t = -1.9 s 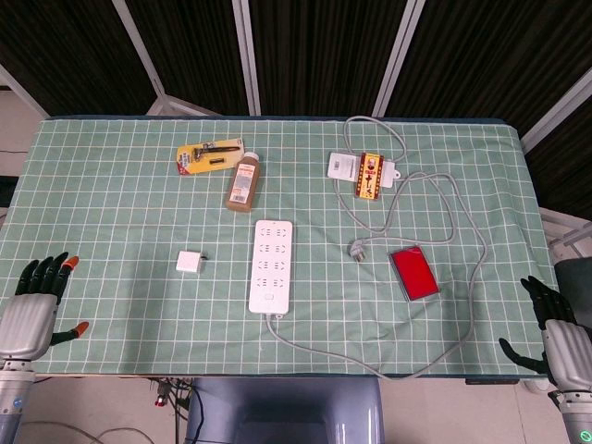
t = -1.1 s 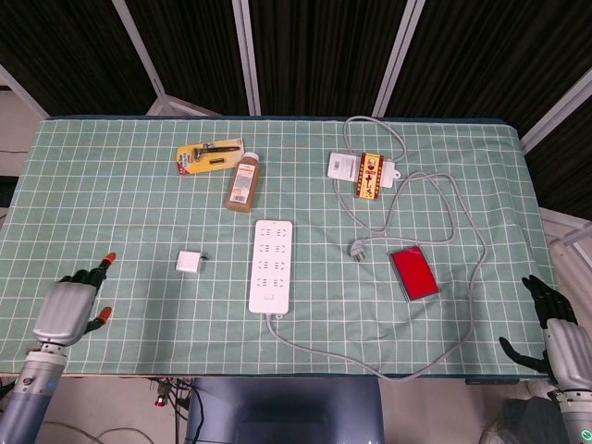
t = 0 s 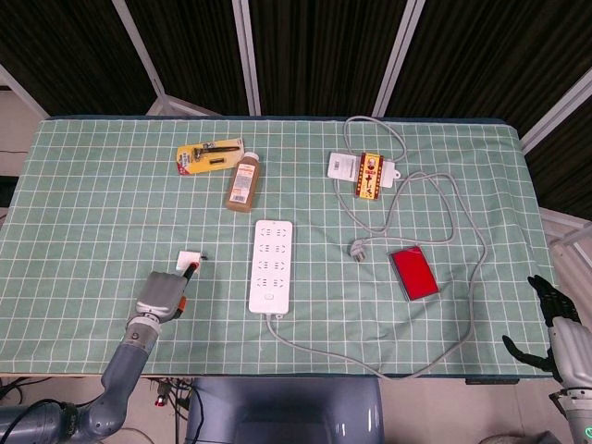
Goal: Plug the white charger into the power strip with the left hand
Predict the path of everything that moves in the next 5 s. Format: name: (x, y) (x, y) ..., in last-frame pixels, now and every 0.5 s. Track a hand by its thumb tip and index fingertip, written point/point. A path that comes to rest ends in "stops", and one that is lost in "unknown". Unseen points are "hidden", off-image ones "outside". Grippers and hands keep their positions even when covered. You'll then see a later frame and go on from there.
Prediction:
white charger: (190, 262) (190, 262) (186, 268) (184, 273) (183, 274) (183, 274) (191, 275) (202, 276) (210, 279) stops
left hand: (183, 299)/(196, 264) (180, 299)/(191, 265) (176, 306)/(188, 275) (167, 313)/(178, 282) (154, 306)/(165, 276) (157, 298)/(168, 269) (167, 297)/(178, 268) (179, 297)/(192, 268) (192, 299)/(206, 270) (189, 300)/(204, 252) (181, 295)/(204, 250)

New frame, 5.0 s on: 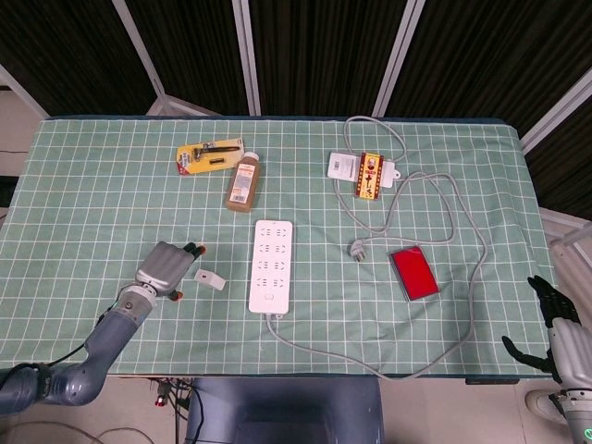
white charger: (210, 279) (210, 279) (210, 279) (211, 276) hidden hidden hidden (259, 240) (261, 242) stops
left hand: (181, 295)/(204, 250) (204, 290)/(223, 264) (209, 290)/(224, 269) (211, 284)/(221, 268) (217, 265)/(227, 249) (236, 250)/(245, 234) (264, 246)/(269, 231) (264, 248)/(270, 233) (266, 251)/(273, 235) stops

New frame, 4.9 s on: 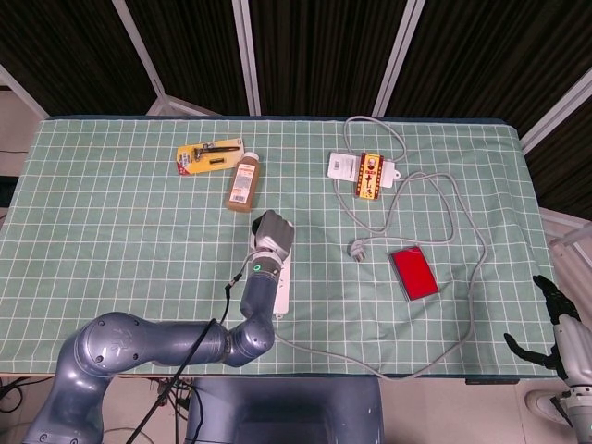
left hand: (268, 251)/(275, 235) (269, 252)/(276, 236) (270, 254)/(277, 238) (272, 256)/(280, 237) (275, 256)/(292, 222) (286, 251)/(288, 233) (290, 248)/(271, 241) (289, 249)/(268, 244) (298, 252)/(278, 246) stops

